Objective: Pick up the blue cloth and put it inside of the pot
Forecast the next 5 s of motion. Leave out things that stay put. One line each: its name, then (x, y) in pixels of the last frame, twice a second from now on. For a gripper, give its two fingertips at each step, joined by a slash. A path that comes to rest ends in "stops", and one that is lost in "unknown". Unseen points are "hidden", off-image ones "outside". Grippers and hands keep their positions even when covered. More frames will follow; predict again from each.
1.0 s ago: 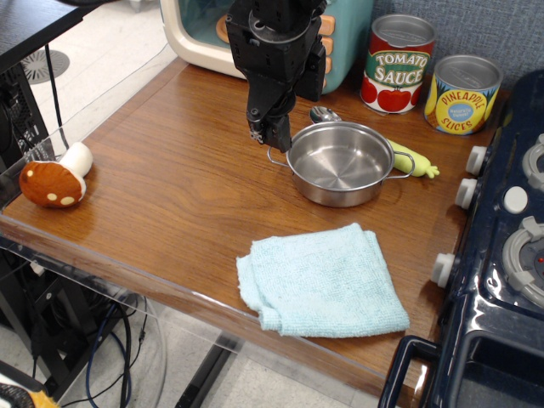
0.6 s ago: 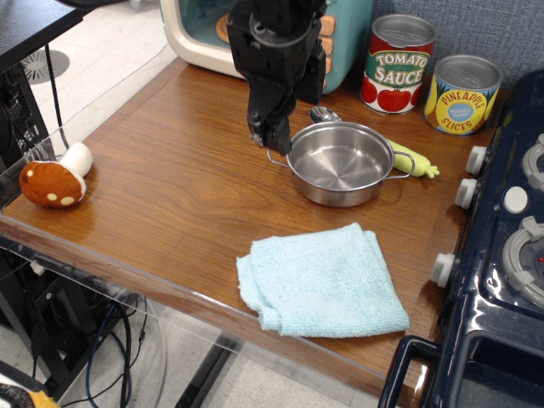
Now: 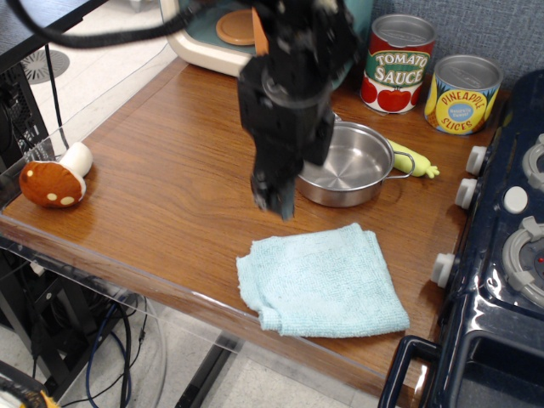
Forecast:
light blue cloth: (320, 284) (320, 284) (317, 285) (286, 257) (200, 207) (179, 165) (175, 126) (172, 114) (175, 116) stops
black gripper: (275, 213)/(286, 218) (307, 291)/(317, 296) (303, 313)/(314, 319) (275, 276)/(284, 282) (194, 223)/(205, 227) (178, 177)/(189, 180) (176, 138)/(187, 140) (172, 126)/(183, 128) (177, 125)/(188, 127) (170, 98)/(181, 100) (167, 82)/(178, 83)

